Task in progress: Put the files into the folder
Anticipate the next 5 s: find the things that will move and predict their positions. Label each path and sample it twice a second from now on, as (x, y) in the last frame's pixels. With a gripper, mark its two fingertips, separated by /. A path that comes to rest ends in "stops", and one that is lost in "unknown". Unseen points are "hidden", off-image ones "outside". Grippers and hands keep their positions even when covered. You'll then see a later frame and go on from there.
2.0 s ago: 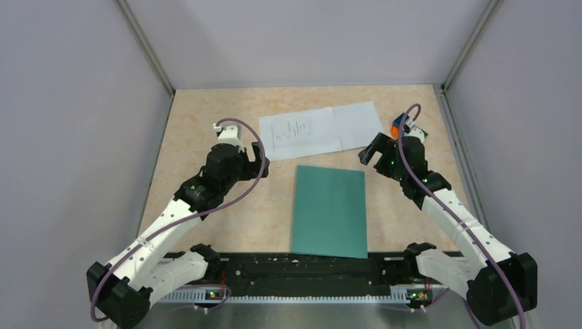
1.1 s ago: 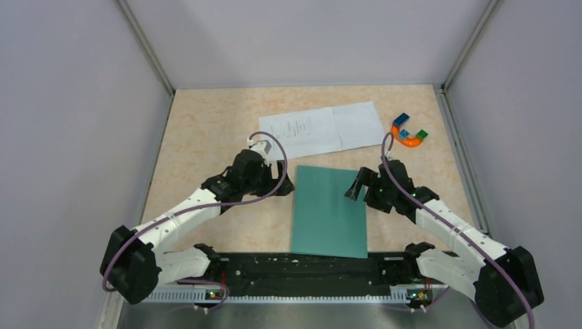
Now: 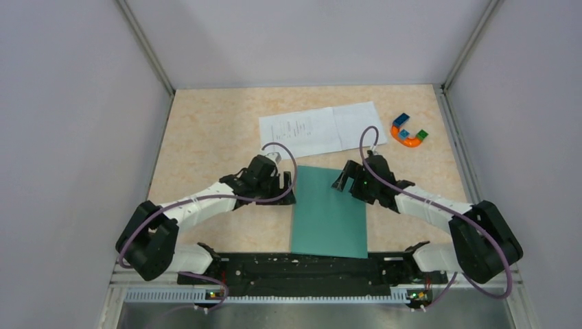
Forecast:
green folder: (329, 211) (329, 211) (325, 201) (323, 198) stops
robot's left gripper: (276, 202)/(295, 201) (287, 215)/(296, 215) (291, 204)/(294, 204) (283, 190)/(294, 189) (292, 181)/(292, 181) (289, 190)/(289, 190) (288, 189)/(288, 189) (284, 188)/(284, 188) (281, 190)/(281, 190) (285, 191)/(288, 190) (284, 194)/(286, 193)
robot's right gripper: (333, 186)/(354, 195) (345, 199)/(366, 208) (338, 189)/(359, 197) (334, 184)/(356, 192) (338, 206)/(359, 215) (340, 207)/(362, 216) (342, 205)/(364, 214) (343, 205)/(366, 213) (342, 198)/(365, 205) stops

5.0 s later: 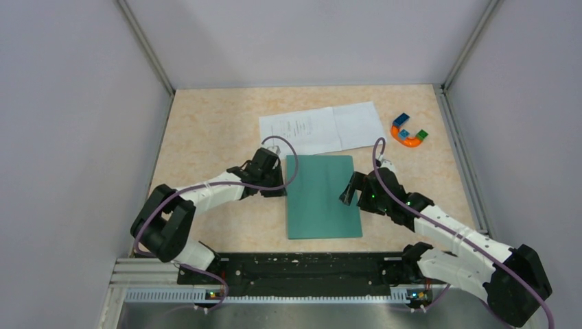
robot's right gripper: (341, 197)/(364, 204) (340, 196)/(363, 203) (340, 196)/(364, 203) (340, 197)/(364, 203) (336, 195)/(359, 201) (337, 196)/(359, 202) (337, 198)/(359, 204) (338, 199)/(360, 204) (339, 201)/(361, 206) (336, 200)/(358, 205) (339, 196)/(352, 201)

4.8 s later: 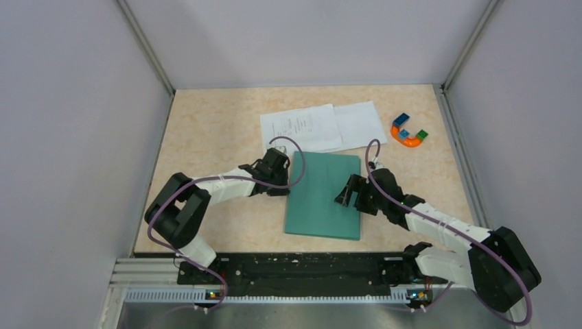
green folder: (325, 195) (326, 186) (327, 185) (328, 184) (330, 184) (332, 184) (328, 191) (319, 200) (313, 201) stops
robot's left gripper: (288, 193)/(288, 193) (289, 194)/(289, 194) (286, 155)/(303, 152) (307, 123)/(326, 119) (313, 126)/(331, 125) (321, 132)/(326, 132) (319, 132)/(319, 132) (287, 140)/(287, 140) (260, 150)/(260, 150) (246, 159)/(251, 157) (241, 158)/(255, 154)
robot's right gripper: (335, 199)/(354, 205) (339, 179)/(339, 179) (333, 167)/(334, 167) (326, 167)/(326, 167) (323, 166)/(324, 166) (323, 166)/(323, 166) (314, 162)/(334, 163) (316, 171)/(335, 172) (300, 201)/(317, 200) (302, 203)/(314, 202) (315, 200)/(324, 199)

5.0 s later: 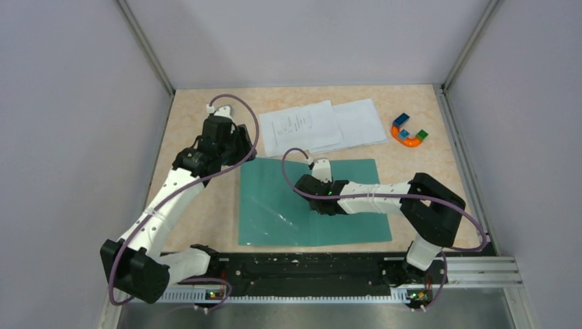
robot's left gripper: (241, 155)/(255, 152) (259, 175)/(267, 172) (275, 196)/(278, 196) (263, 213)/(265, 212) (262, 210)/(263, 209) (262, 208)/(263, 208) (262, 208)/(263, 207) (260, 206)/(261, 206) (262, 205)/(264, 204) (264, 208)/(267, 207) (267, 193)/(274, 190)
robot's right gripper: (315, 200)/(325, 199) (320, 202)/(330, 201) (321, 204)/(328, 203) (320, 208)/(324, 207) (321, 210)/(324, 209) (319, 212)/(322, 212) (320, 213)/(322, 212) (323, 212)/(324, 212) (322, 207)/(325, 207) (319, 192)/(328, 192) (318, 216)/(319, 216)

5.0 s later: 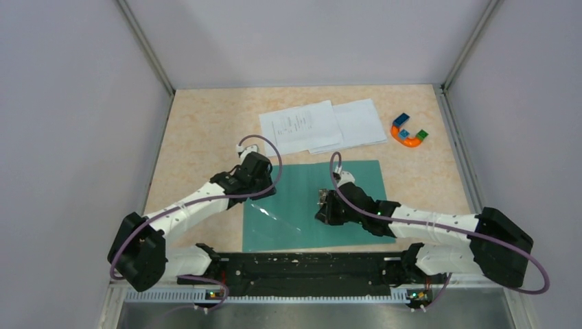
printed white paper sheet: (300, 128) (300, 128) (300, 128) (300, 128) (300, 128) (300, 128) (300, 128) (301, 127) (303, 132) (309, 151) (314, 172)
robot's left gripper: (267, 192)/(275, 190) (266, 188)/(275, 186) (265, 177)/(277, 174) (259, 144)/(272, 139) (269, 137)/(274, 134) (268, 144)/(268, 144) (268, 143)/(268, 143) (268, 144)/(268, 144) (267, 137)/(275, 134) (265, 89)/(281, 94) (283, 105)/(286, 121)
robot's right gripper: (316, 215)/(317, 215) (315, 198)/(316, 198) (313, 188)/(316, 188) (310, 155)/(327, 158) (337, 125)/(352, 133) (331, 121)/(344, 129) (325, 123)/(335, 130) (325, 123)/(329, 128) (323, 123)/(323, 123) (321, 120)/(321, 119) (323, 176)/(323, 176)

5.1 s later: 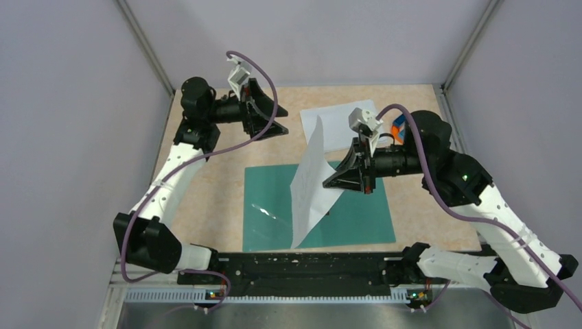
printed white paper sheet: (314, 182) (309, 180) (315, 162) (320, 154) (318, 143) (311, 133) (311, 128) (313, 126) (313, 131) (309, 146) (311, 164)
robot's left gripper: (288, 113)/(288, 129) (306, 134)/(301, 149) (306, 149)/(306, 150) (312, 150)/(312, 150) (303, 133)/(303, 133) (298, 125)/(298, 125) (298, 121)/(298, 121) (299, 116)/(299, 116) (297, 121)/(297, 121) (290, 136)/(290, 136) (289, 160)/(289, 160)
robot's right gripper: (322, 183)/(322, 183) (325, 185)/(325, 184) (338, 163)/(339, 163) (354, 141)/(362, 137) (354, 136)/(380, 119) (354, 128)/(357, 116) (346, 132)/(349, 117) (337, 129)/(337, 117) (330, 128)/(329, 124) (327, 133)/(327, 133) (326, 151)/(326, 151)

